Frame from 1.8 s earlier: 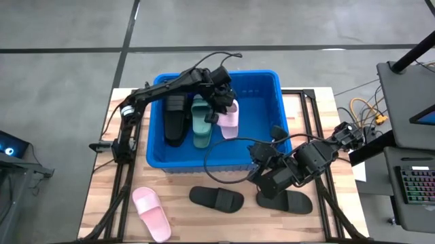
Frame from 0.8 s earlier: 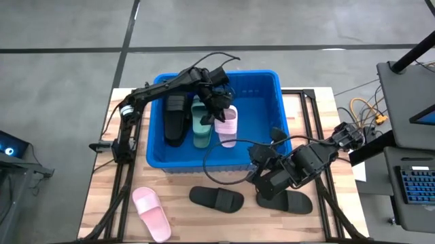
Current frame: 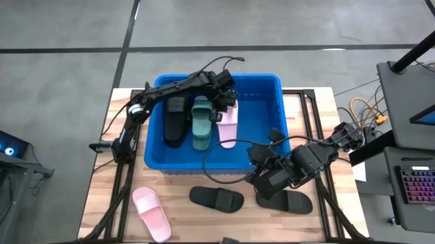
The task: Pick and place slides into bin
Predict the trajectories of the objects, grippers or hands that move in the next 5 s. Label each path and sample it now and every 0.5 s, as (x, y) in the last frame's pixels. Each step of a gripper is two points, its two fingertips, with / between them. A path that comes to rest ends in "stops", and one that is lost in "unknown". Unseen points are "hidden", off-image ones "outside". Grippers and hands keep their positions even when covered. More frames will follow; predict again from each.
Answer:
robot's left gripper: (226, 113)/(226, 113) (229, 107)/(229, 107) (227, 105)/(227, 105) (228, 104)/(228, 104) (229, 105)/(229, 105) (229, 103)/(229, 106) (226, 98)/(226, 104) (219, 94)/(220, 101) (201, 113)/(203, 121) (193, 152)/(195, 161) (175, 194)/(177, 203)
robot's right gripper: (248, 149)/(248, 149) (248, 148)/(248, 148) (248, 148)/(248, 148) (248, 149)/(248, 148) (248, 149)/(248, 149) (248, 149)/(248, 149) (249, 148)/(249, 148) (255, 146)/(255, 146) (261, 154)/(261, 154) (264, 165)/(264, 165) (262, 169)/(262, 169)

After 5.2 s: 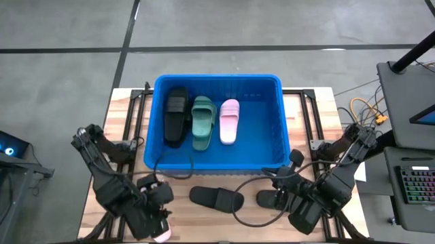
pink slide sandal: (152, 214) (152, 214) (152, 214) (152, 214) (152, 214) (152, 214) (153, 216) (155, 220) (156, 229) (168, 233) (189, 218)
robot's left gripper: (169, 203)/(172, 211) (156, 213)/(161, 221) (149, 216)/(156, 223) (144, 216)/(155, 228) (136, 215)/(147, 225) (136, 209)/(146, 218) (140, 210)/(144, 214) (143, 213)/(144, 213) (143, 217)/(144, 217) (154, 220)/(154, 220) (180, 205)/(180, 205)
robot's right gripper: (262, 169)/(262, 169) (260, 166)/(260, 166) (260, 168)/(260, 168) (259, 169)/(259, 169) (259, 172)/(259, 172) (258, 172)/(258, 172) (257, 171)/(257, 171) (256, 173)/(256, 173) (255, 186)/(255, 186) (249, 196)/(249, 196) (250, 198)/(250, 198)

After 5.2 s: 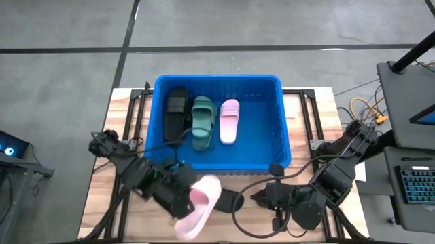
pink slide sandal: (198, 207) (208, 163) (216, 142) (221, 134) (227, 126) (231, 119) stops
robot's left gripper: (189, 190)/(189, 190) (199, 147)/(199, 147) (209, 124)/(209, 124) (218, 108)/(218, 108) (223, 102)/(223, 102) (224, 105)/(224, 105) (221, 101)/(221, 101) (220, 101)/(220, 101) (217, 105)/(217, 105) (221, 103)/(221, 103) (221, 102)/(221, 102)
robot's right gripper: (251, 198)/(251, 198) (249, 191)/(249, 191) (246, 163)/(246, 163) (249, 152)/(249, 152) (257, 142)/(257, 142) stops

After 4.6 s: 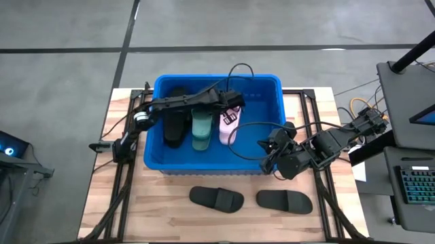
robot's left gripper: (222, 102)/(222, 102) (221, 102)/(221, 102) (222, 100)/(224, 104) (220, 99)/(225, 106) (219, 95)/(226, 106) (221, 97)/(227, 108) (212, 100)/(218, 113) (210, 138)/(215, 153) (207, 166)/(212, 182) (211, 176)/(216, 191) (212, 177)/(217, 192)
robot's right gripper: (258, 142)/(258, 142) (258, 142)/(258, 142) (258, 142)/(258, 142) (258, 143)/(258, 143) (258, 143)/(258, 143) (263, 149)/(263, 149) (272, 154)/(272, 154) (287, 181)/(287, 181) (300, 201)/(300, 201) (305, 206)/(306, 205) (299, 210)/(309, 205)

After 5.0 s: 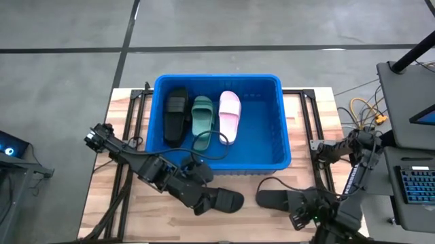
black slide sandal: (284, 201) (284, 201) (284, 201) (284, 201) (283, 202) (284, 208) (288, 226) (286, 235) (275, 206) (271, 163) (268, 142)
robot's left gripper: (212, 177)/(217, 192) (217, 179)/(222, 195) (218, 178)/(222, 195) (218, 178)/(222, 194) (218, 177)/(222, 193) (218, 177)/(222, 193) (218, 177)/(222, 193) (218, 176)/(221, 192) (217, 176)/(221, 192) (213, 173)/(216, 190) (212, 161)/(216, 178)
robot's right gripper: (299, 210)/(309, 205) (292, 208)/(305, 204) (286, 206)/(298, 203) (284, 204)/(295, 201) (286, 203)/(293, 202) (289, 206)/(289, 206) (292, 219)/(292, 219) (292, 214)/(292, 214) (276, 190)/(276, 190) (273, 147)/(273, 147) (269, 127)/(269, 127)

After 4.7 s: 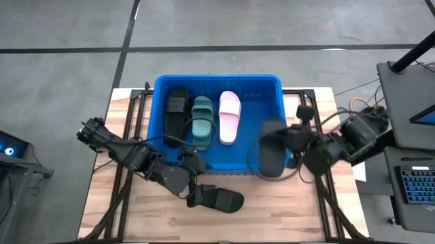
black slide sandal: (273, 148) (265, 138) (257, 128) (251, 120) (249, 117) stops
robot's left gripper: (213, 168)/(216, 185) (213, 157)/(218, 173) (206, 151)/(210, 167) (200, 146)/(204, 162) (197, 143)/(202, 158) stops
robot's right gripper: (275, 133)/(275, 133) (263, 122)/(263, 122) (250, 112)/(250, 112) (249, 108)/(249, 108) (248, 104)/(248, 104) (246, 105)/(246, 105) (250, 104)/(250, 104) stops

